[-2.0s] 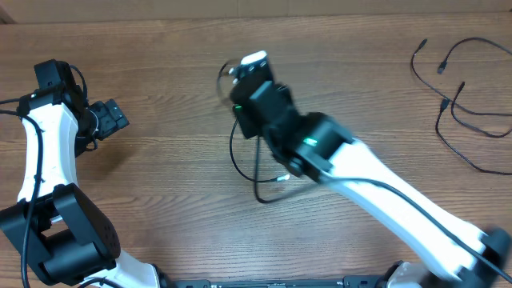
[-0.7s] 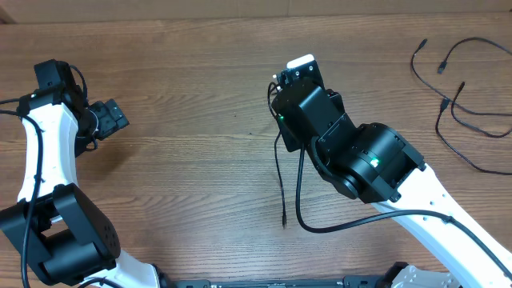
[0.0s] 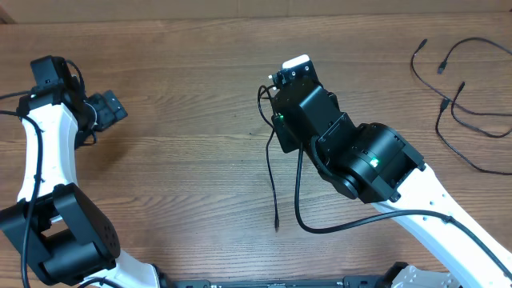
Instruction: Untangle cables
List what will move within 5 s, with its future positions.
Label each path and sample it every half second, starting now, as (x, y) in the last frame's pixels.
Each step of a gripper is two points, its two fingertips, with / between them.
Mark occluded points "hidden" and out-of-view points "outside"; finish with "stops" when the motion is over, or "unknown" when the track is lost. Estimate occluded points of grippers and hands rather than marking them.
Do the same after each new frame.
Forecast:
black USB cable: (270, 138) (253, 162) (253, 169) (258, 167) (260, 162) (259, 159) (257, 163) (258, 160) (247, 151) (224, 139) (195, 131)
robot's left gripper: (89, 135)/(122, 113) (179, 114)/(202, 122) (211, 120)/(225, 144) (215, 116)/(223, 143) (203, 109)/(211, 136) (210, 111)/(216, 141) (209, 111)/(216, 142) (216, 107)/(223, 139) (206, 93)/(223, 110) (183, 98)/(211, 89) (153, 118)/(179, 94)
robot's right gripper: (293, 105)/(293, 105) (262, 136)/(262, 136) (261, 137)/(261, 137) (267, 128)/(267, 128) (273, 121)/(273, 121) (269, 125)/(269, 125) (264, 131)/(264, 131) (259, 132)/(259, 132) (249, 147)/(249, 147) (240, 163)/(240, 162) (241, 163)/(241, 163)

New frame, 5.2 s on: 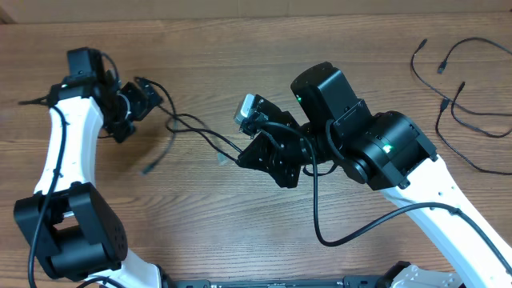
black USB cable: (184, 130) (183, 131) (181, 132) (179, 133) (176, 132) (176, 132) (184, 131) (192, 132) (204, 133) (218, 134) (211, 140)
robot's left gripper: (137, 127)/(162, 100) (121, 150)/(138, 115) (137, 159)/(143, 120) (154, 157)/(150, 119) (151, 161)/(138, 129) (168, 148)/(153, 119) (153, 148)/(154, 108) (125, 150)/(151, 122) (156, 102)/(177, 104) (161, 98)/(179, 101) (124, 143)/(158, 148)
robot's right gripper: (242, 161)/(242, 161) (241, 161)/(241, 161) (242, 160)/(242, 160) (242, 159)/(242, 159) (242, 159)/(242, 159) (238, 159)/(238, 159) (241, 156)/(241, 156) (241, 156)/(241, 156) (253, 147)/(253, 147) (257, 147)/(257, 147) (254, 143)/(254, 143)

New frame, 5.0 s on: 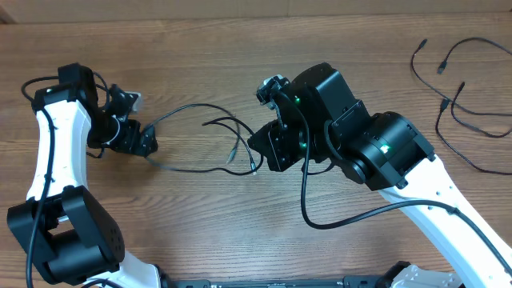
black USB cable: (211, 140) (238, 160) (236, 170) (265, 167) (295, 164) (332, 162) (367, 164) (395, 168) (421, 173) (448, 178) (449, 178)
robot's left gripper: (124, 143)/(158, 148) (180, 116)/(188, 150) (157, 98)/(179, 118) (145, 108)/(172, 115) stops
robot's right gripper: (254, 143)/(254, 143) (254, 143)/(254, 143) (269, 159)/(269, 159) (298, 167)/(298, 167) (365, 141)/(365, 141) (427, 138)/(427, 138) (481, 151)/(481, 151) outside outside outside outside

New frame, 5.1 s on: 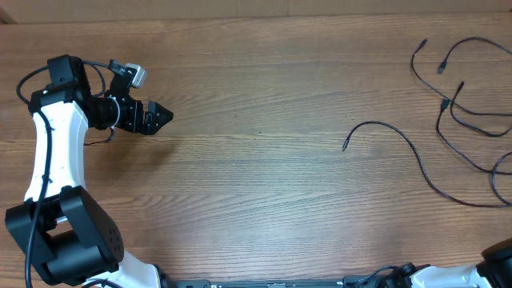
robot's left gripper: (145, 108)/(172, 115) (133, 113)/(164, 121) (124, 116)/(157, 125) (124, 116)/(157, 125) (124, 116)/(157, 125) (124, 116)/(157, 125) (124, 116)/(157, 124) (129, 91)/(168, 111) (140, 114)/(180, 138) (148, 109)/(192, 136) (147, 135)/(196, 157)
robot's right gripper: outside outside (388, 104)/(426, 114) (365, 109)/(404, 113) stops

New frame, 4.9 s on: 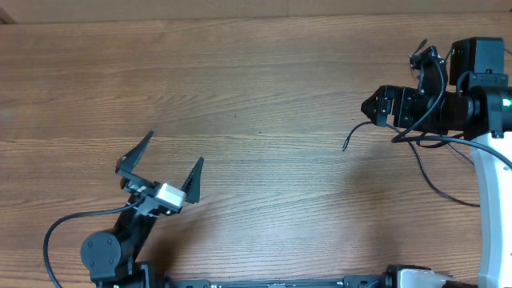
robot's left gripper: (154, 133)/(200, 158) (129, 155)/(175, 158) (128, 171)/(171, 168) stops
robot's right gripper: (366, 109)/(405, 113) (366, 109)/(405, 113) (366, 109)/(405, 113) (366, 109)/(405, 113) (366, 109)/(405, 113) (366, 109)/(405, 113) (367, 94)/(406, 96) (365, 99)/(406, 89) (361, 148)/(404, 132) (357, 165)/(399, 152) (359, 167)/(401, 156)

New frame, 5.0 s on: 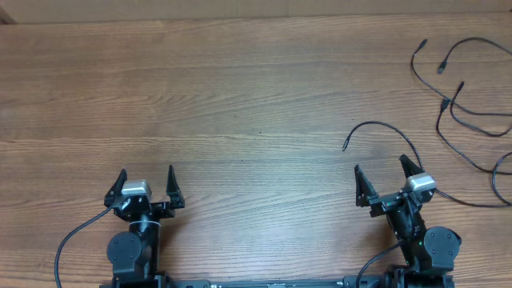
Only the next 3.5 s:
robot's right gripper: (359, 167)/(401, 156) (362, 167)/(406, 155) (368, 164)/(412, 156) (373, 162)/(418, 157) stops

